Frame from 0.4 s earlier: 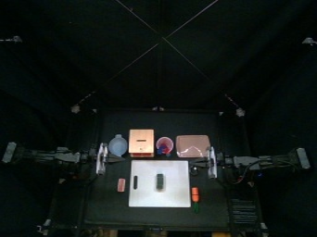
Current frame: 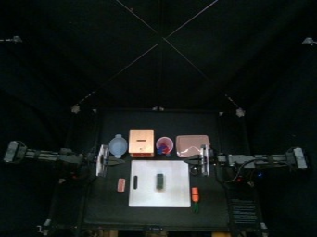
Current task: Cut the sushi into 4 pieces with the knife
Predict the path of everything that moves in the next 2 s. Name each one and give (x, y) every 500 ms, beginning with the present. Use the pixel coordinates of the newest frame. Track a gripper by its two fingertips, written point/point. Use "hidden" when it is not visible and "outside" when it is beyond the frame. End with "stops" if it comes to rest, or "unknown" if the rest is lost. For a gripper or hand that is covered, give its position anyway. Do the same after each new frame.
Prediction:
robot's left gripper: (121, 160)/(121, 160) (128, 165)/(128, 166) (132, 163)/(130, 174) stops
robot's right gripper: (190, 162)/(190, 162) (175, 156)/(175, 155) (168, 160)/(169, 148) (165, 158)/(166, 146) (165, 157)/(165, 145)

